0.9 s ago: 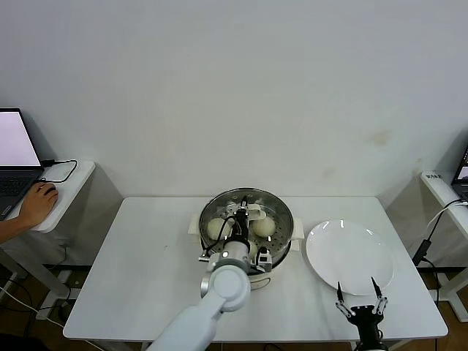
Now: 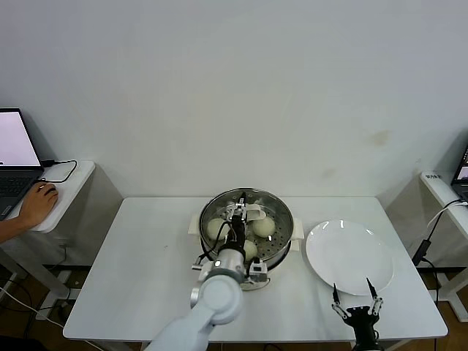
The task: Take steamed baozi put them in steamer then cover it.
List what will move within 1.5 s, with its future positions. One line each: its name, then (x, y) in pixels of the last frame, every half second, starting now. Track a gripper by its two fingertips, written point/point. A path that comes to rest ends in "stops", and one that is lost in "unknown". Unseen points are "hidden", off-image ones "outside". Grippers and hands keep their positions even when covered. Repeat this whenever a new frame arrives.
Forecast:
robot's left gripper: (243, 193)/(245, 206) (226, 198)/(237, 221) (174, 221)/(209, 235) (139, 264)/(175, 268)
robot's right gripper: (367, 279)/(336, 283) (368, 281)/(337, 286) (364, 280)/(333, 287) (359, 288)/(327, 296)

